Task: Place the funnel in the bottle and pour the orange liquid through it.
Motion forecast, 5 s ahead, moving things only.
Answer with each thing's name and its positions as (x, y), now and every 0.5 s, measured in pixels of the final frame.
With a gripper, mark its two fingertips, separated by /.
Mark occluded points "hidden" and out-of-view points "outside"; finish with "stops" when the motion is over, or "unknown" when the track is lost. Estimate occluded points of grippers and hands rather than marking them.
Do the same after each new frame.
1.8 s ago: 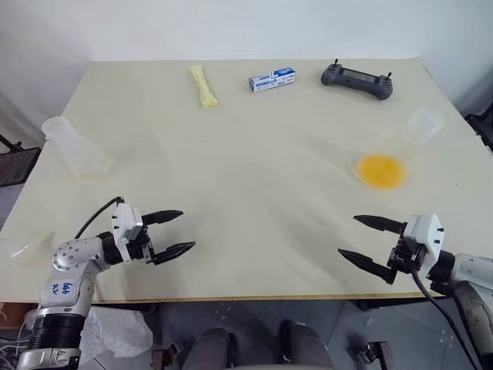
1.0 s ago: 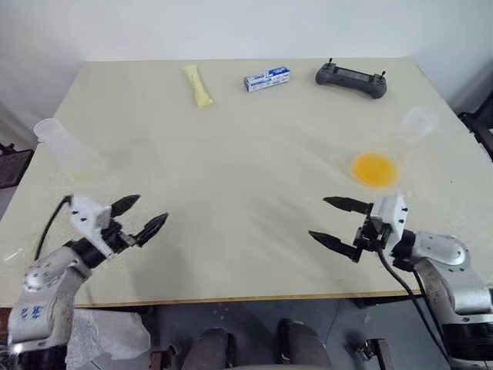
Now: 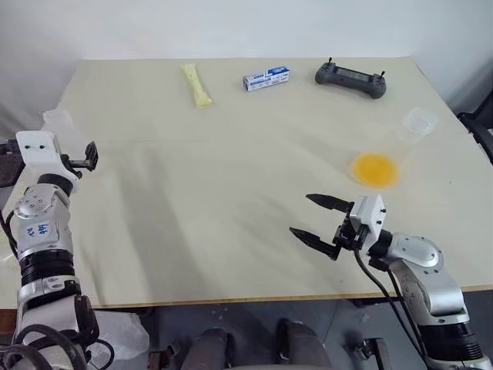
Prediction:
small frosted conical flask: (76, 150) (74, 150) (74, 150) (120, 153) (177, 156) (235, 160) (262, 182) (267, 187) stops
clear plastic funnel: (23, 251) (23, 251) (23, 251) (22, 243) (20, 233) (18, 224) (30, 208) (32, 204) (25, 208) stops
left gripper: (49, 141)/(93, 142) (46, 150)/(92, 151) (48, 141)/(87, 140) (101, 137)/(132, 140) (169, 134)/(190, 144) (236, 131)/(248, 148) (269, 156)/(276, 177) (273, 165)/(280, 191) (223, 164)/(237, 191) (98, 174)/(131, 185) (14, 187)/(56, 188)
right gripper: (305, 196)/(289, 227) (310, 193)/(291, 224) (311, 187)/(292, 219) (318, 184)/(299, 217) (327, 182)/(307, 215) (335, 180)/(314, 214) (345, 189)/(320, 221) (347, 190)/(321, 223) (345, 191)/(323, 225) (336, 192)/(319, 227) (327, 194)/(313, 228)

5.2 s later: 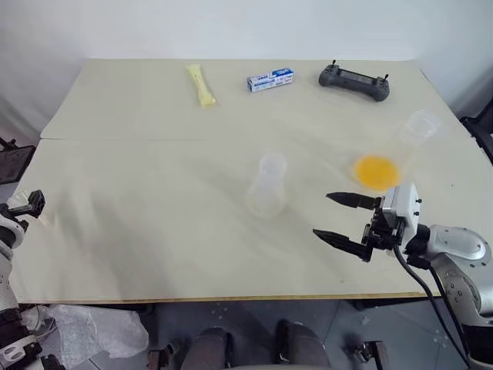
clear plastic funnel: (25, 206) (25, 206) (25, 207) (28, 208) (41, 202) (54, 192) (55, 189) (55, 190) (52, 193) (44, 202) (35, 220)
left gripper: (0, 191)/(41, 190) (0, 191)/(43, 193) (0, 220)/(43, 223) (17, 222)/(64, 225) (48, 202)/(95, 207) (52, 194)/(96, 198) (33, 193)/(70, 190) (32, 148)/(72, 170) (32, 147)/(71, 170) (31, 173)/(72, 200) (32, 197)/(67, 218)

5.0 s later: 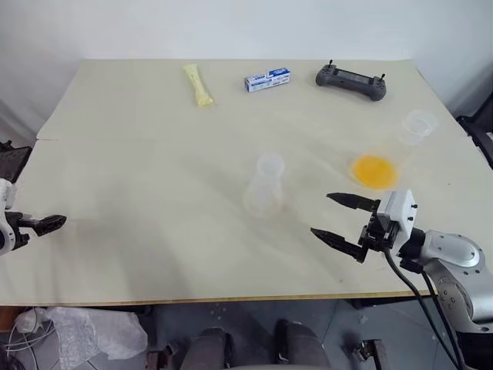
clear plastic funnel: (35, 220) (37, 222) (88, 176) (190, 129) (247, 115) (260, 137) (264, 144) (269, 148) (271, 153) stops
left gripper: (32, 197)/(67, 218) (51, 217)/(55, 219) (102, 170)/(108, 173) (204, 134)/(208, 139) (255, 120)/(258, 127) (266, 143)/(267, 149) (271, 151)/(271, 157) (280, 143)/(270, 163) (274, 136)/(256, 175) (242, 152)/(235, 188) (219, 171)/(222, 204)
right gripper: (326, 195)/(310, 228) (327, 193)/(310, 226) (330, 187)/(313, 220) (338, 175)/(315, 210) (338, 173)/(313, 208) (342, 168)/(314, 203) (343, 170)/(315, 204) (347, 171)/(317, 205) (364, 171)/(331, 201) (399, 176)/(358, 198) (435, 181)/(387, 193)

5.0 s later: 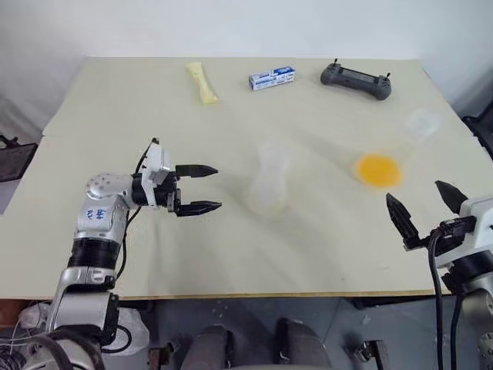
large clear plastic bottle: (394, 152) (394, 152) (394, 152) (394, 152) (391, 149) (366, 128) (330, 139) (327, 124) (332, 105) (333, 97) (332, 95)
left gripper: (219, 171)/(222, 204) (214, 175)/(220, 209) (215, 178)/(222, 212) (215, 179)/(223, 214) (217, 178)/(225, 213) (220, 174)/(227, 210) (220, 164)/(226, 198) (216, 166)/(221, 200) (220, 164)/(224, 198) (218, 159)/(223, 193) (218, 158)/(223, 192)
right gripper: (435, 181)/(387, 193) (455, 166)/(408, 173) (441, 143)/(403, 149) (431, 128)/(391, 132) (422, 129)/(391, 124) (398, 101)/(364, 105) (341, 102)/(308, 127) (300, 103)/(291, 137) (297, 97)/(293, 134) (291, 98)/(292, 138) (289, 102)/(293, 141)

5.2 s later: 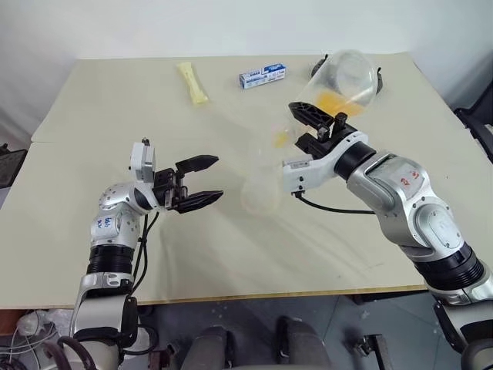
large clear plastic bottle: (331, 94) (331, 92) (330, 91) (327, 92) (325, 89) (324, 85) (323, 84) (322, 83) (322, 81) (332, 86) (349, 114)
right gripper: (288, 104)/(293, 142) (288, 104)/(296, 140) (287, 105)/(296, 141) (284, 109)/(294, 143) (283, 108)/(294, 142) (281, 105)/(294, 139) (280, 106)/(293, 139) (278, 106)/(293, 138) (279, 103)/(293, 136) (300, 85)/(299, 123) (360, 90)/(334, 108)

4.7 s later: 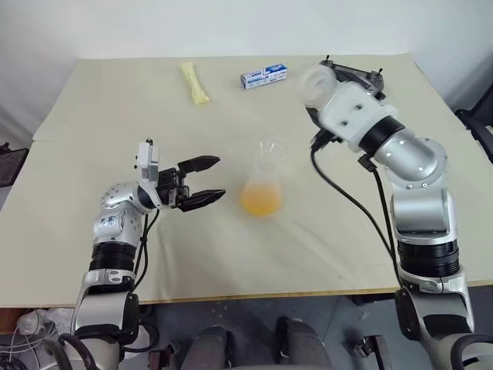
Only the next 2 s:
large clear plastic bottle: (338, 91) (357, 129) (362, 144) stops
left gripper: (220, 159)/(226, 190) (218, 157)/(223, 190) (216, 159)/(221, 191) (211, 158)/(221, 184) (206, 171)/(212, 203)
right gripper: (322, 68)/(304, 103) (385, 104)/(354, 111) (395, 122)/(356, 125) (415, 87)/(374, 99) (374, 136)/(347, 165)

